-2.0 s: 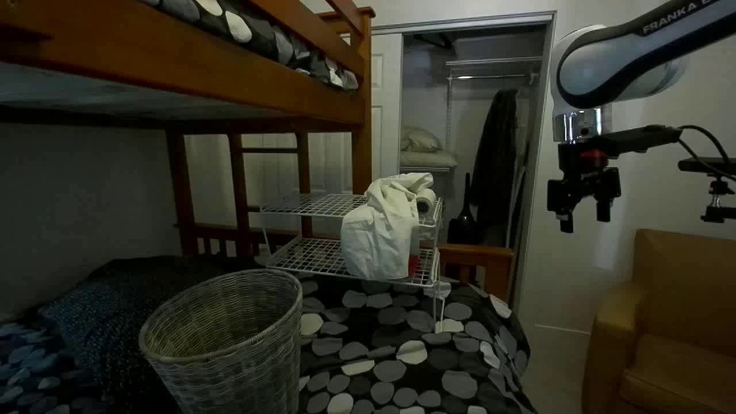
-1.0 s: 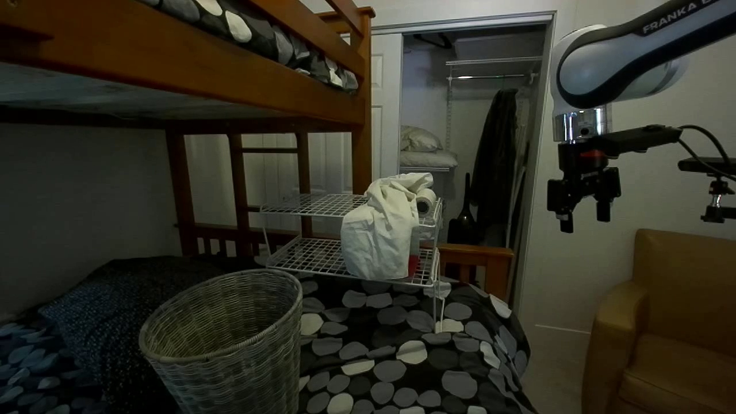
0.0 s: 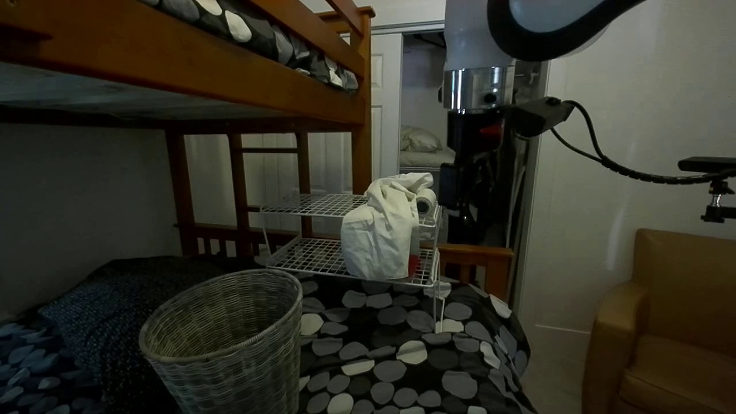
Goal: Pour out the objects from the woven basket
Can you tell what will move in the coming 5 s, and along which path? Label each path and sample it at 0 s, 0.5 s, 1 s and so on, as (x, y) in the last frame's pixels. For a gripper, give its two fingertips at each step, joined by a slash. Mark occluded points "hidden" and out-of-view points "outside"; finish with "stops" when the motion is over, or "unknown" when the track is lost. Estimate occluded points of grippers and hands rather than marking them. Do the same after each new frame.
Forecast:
woven basket: (228, 354) (228, 354) (228, 355) (229, 355) (230, 355) (248, 354) (338, 335) (400, 312) (446, 289) (420, 284) (378, 271)
white plush toy: hidden hidden hidden hidden hidden hidden hidden hidden hidden (442, 299) (404, 289)
gripper: (481, 209)/(457, 228) (422, 266)/(379, 276) (344, 289)/(298, 287) (304, 316)/(262, 317) (305, 336)/(290, 338) (312, 320)/(306, 321) (384, 287)/(378, 288) (461, 239)/(455, 243) (474, 214)/(469, 219) (447, 212)/(444, 218) (416, 203)/(413, 208)

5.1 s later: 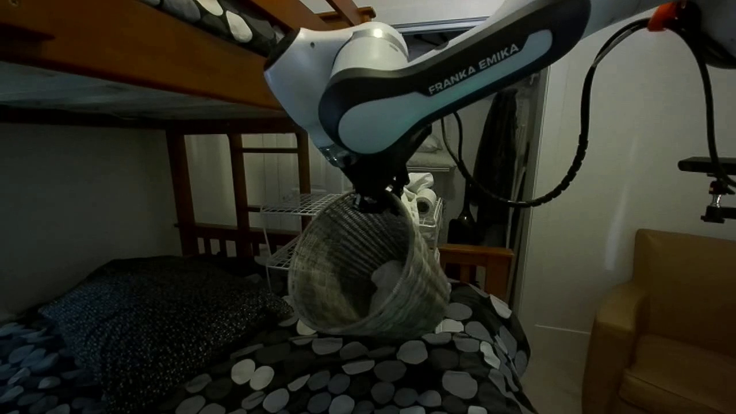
woven basket: (367, 267) (312, 326) (365, 350) (331, 355) stops
gripper: (400, 206)/(397, 210) (356, 254)/(350, 257) (376, 265)/(356, 275) (363, 240)/(323, 250) (417, 292)/(377, 304) (406, 304)/(364, 313) (403, 320)/(362, 325) (419, 294)/(379, 305) (416, 306)/(377, 319) (420, 317)/(388, 329) (410, 324)/(401, 327)

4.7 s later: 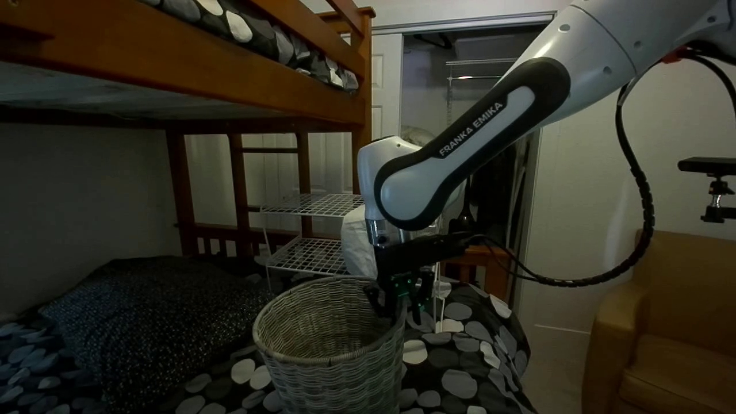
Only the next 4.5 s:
woven basket: (332, 354) (336, 350) (347, 320) (360, 258) (379, 243) (376, 215) (364, 197) (349, 185) (327, 184) (373, 153)
white plush toy: hidden hidden hidden hidden hidden (402, 257) (391, 241) (372, 229) (331, 221) (366, 190)
shiny brown packet: hidden hidden hidden hidden hidden hidden (421, 206) (402, 194) (361, 189) (399, 158)
gripper: (417, 321)/(396, 329) (405, 322)/(399, 324) (401, 262)/(395, 264) (400, 189)/(395, 193) (410, 170)/(406, 175) (398, 132)/(395, 139) (378, 119)/(378, 126) (346, 103)/(348, 110) (324, 102)/(326, 109) (365, 57)/(365, 67)

